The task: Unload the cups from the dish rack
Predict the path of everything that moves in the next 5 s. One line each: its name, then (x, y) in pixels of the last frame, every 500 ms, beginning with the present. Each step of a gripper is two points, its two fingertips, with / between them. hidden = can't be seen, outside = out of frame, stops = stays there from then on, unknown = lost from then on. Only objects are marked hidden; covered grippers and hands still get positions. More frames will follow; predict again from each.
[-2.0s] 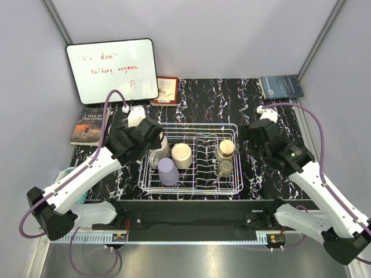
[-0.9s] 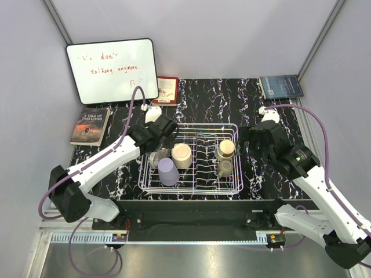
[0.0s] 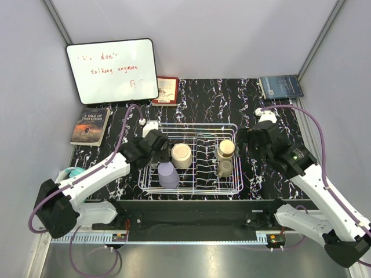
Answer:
floral mug with orange interior: (159, 151) (160, 149) (161, 146) (161, 143) (162, 136) (164, 131) (178, 121) (191, 126) (194, 124) (195, 123) (198, 123)
robot's left gripper: (145, 155)/(164, 155) (151, 153)/(162, 153) (151, 157)/(160, 157) (155, 156)/(159, 156) (154, 149)/(158, 149) (157, 139)/(161, 139) (172, 132)/(175, 131) (184, 136)/(186, 136) (188, 135)/(189, 134) (191, 135)/(192, 135) (194, 138)/(195, 137)
robot's right gripper: (236, 147)/(258, 147) (236, 149)/(258, 149) (236, 149)/(258, 149) (235, 150)/(257, 149) (235, 149)/(257, 149) (230, 149)/(251, 149) (217, 140)/(235, 142) (209, 131)/(217, 131) (201, 129)/(209, 130) (195, 124)/(199, 125) (195, 123)/(196, 123)

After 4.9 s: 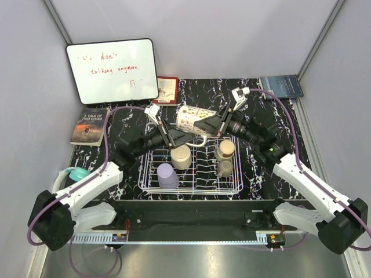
floral mug with orange interior: (197, 122) (203, 129) (225, 125) (252, 115) (276, 113) (283, 116) (284, 116) (288, 115) stops
robot's left gripper: (194, 137)/(195, 136) (191, 139)/(198, 137) (174, 137)/(186, 130) (152, 136)/(172, 128) (147, 143)/(168, 137) (147, 148)/(168, 143) (148, 149)/(168, 144) (149, 150)/(169, 146) (149, 150)/(169, 146) (144, 145)/(165, 142) (147, 149)/(168, 147)
robot's right gripper: (195, 123)/(196, 123) (200, 130)/(201, 130) (218, 129)/(220, 129) (256, 108)/(258, 109) (273, 98)/(275, 99) (278, 107)/(280, 108) (283, 110)/(285, 111) (281, 106)/(287, 112) (278, 95)/(289, 105) (251, 69)/(263, 82) (228, 117)/(243, 123)

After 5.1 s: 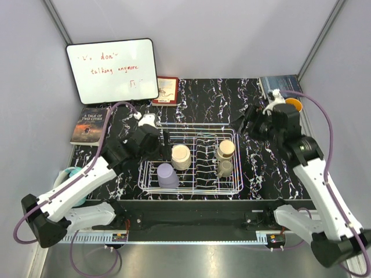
lavender plastic cup: (168, 176) (168, 176) (168, 176) (168, 176) (174, 166) (180, 146) (200, 133) (207, 130) (206, 128) (211, 130) (216, 122)
robot's left gripper: (149, 151)/(171, 151) (157, 160)/(179, 160) (155, 168)/(176, 168) (159, 169)/(174, 169) (163, 154)/(178, 155) (162, 138)/(176, 138) (186, 127)/(190, 125) (193, 126)/(194, 124) (191, 121)/(193, 120) (197, 123)/(196, 121) (202, 128)/(201, 126)
robot's right gripper: (230, 124)/(246, 129) (233, 140)/(248, 143) (230, 142)/(245, 146) (230, 144)/(245, 148) (230, 144)/(245, 148) (231, 144)/(245, 147) (227, 135)/(238, 139) (223, 129)/(233, 132) (229, 130)/(239, 132) (217, 127)/(221, 128) (215, 129)/(215, 129)

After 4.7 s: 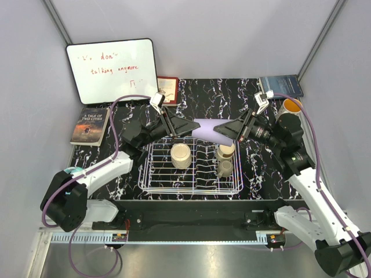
lavender plastic cup: (213, 131) (219, 112) (222, 96) (224, 88) (241, 99) (250, 108) (249, 105) (249, 102) (249, 105) stops
robot's left gripper: (201, 126)/(199, 124) (199, 129)/(201, 126) (168, 140)/(181, 131) (156, 153)/(173, 145) (155, 158)/(173, 151) (156, 158)/(174, 152) (157, 155)/(175, 149) stops
robot's right gripper: (215, 128)/(217, 128) (217, 126)/(217, 126) (215, 73)/(216, 73) (216, 85)/(217, 86) (240, 90)/(241, 91) (244, 103)/(245, 104) (243, 100)/(244, 100) (243, 97)/(244, 98) (242, 102)/(243, 102) (240, 102)/(247, 105) (234, 81)/(248, 88)

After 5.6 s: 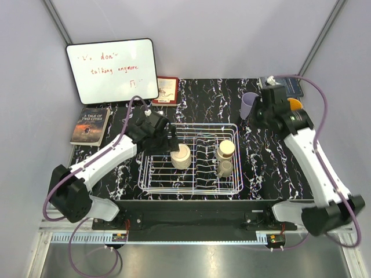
wide cream cup: (181, 156) (181, 156) (181, 155) (184, 151) (190, 146) (198, 144) (204, 145) (208, 148) (205, 144) stops
robot's left gripper: (159, 152)/(178, 149) (169, 152)/(190, 152) (171, 155)/(190, 154) (171, 150)/(190, 150) (179, 149)/(194, 148) (193, 143)/(198, 142) (201, 145)/(203, 143) (204, 148)/(206, 145) (199, 142)/(204, 141) stops
robot's right gripper: (246, 120)/(250, 121) (241, 135)/(255, 139) (240, 142)/(254, 146) (241, 144)/(255, 147) (236, 144)/(248, 148) (222, 141)/(224, 143) (220, 142)/(219, 143) (216, 142)/(215, 143) (219, 145)/(220, 145) (217, 146)/(219, 146) (216, 144)/(218, 144)

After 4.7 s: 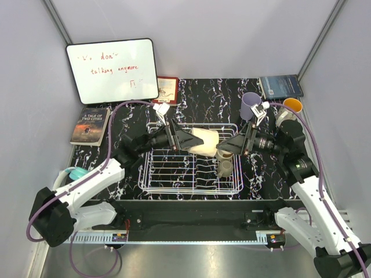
wide cream cup: (203, 142) (207, 144) (216, 142) (220, 142) (219, 143) (218, 142) (221, 141) (247, 136) (282, 143) (290, 142) (290, 137)
robot's left gripper: (198, 141)/(203, 140) (202, 143)/(206, 142) (213, 143)/(216, 142) (217, 144)/(219, 145) (215, 145)/(219, 147) (211, 143)/(214, 145) (204, 142)/(210, 139) (193, 141)/(203, 135) (178, 142)/(193, 136) (175, 144)/(191, 139) (173, 149)/(189, 143)
robot's right gripper: (217, 145)/(219, 145) (215, 142)/(217, 143) (215, 140)/(216, 140) (217, 142)/(217, 142) (218, 143)/(218, 143) (215, 141)/(216, 141) (218, 139)/(218, 139) (238, 129)/(238, 129) (276, 136)/(277, 137) (286, 136)/(286, 137) (286, 130)/(286, 131)

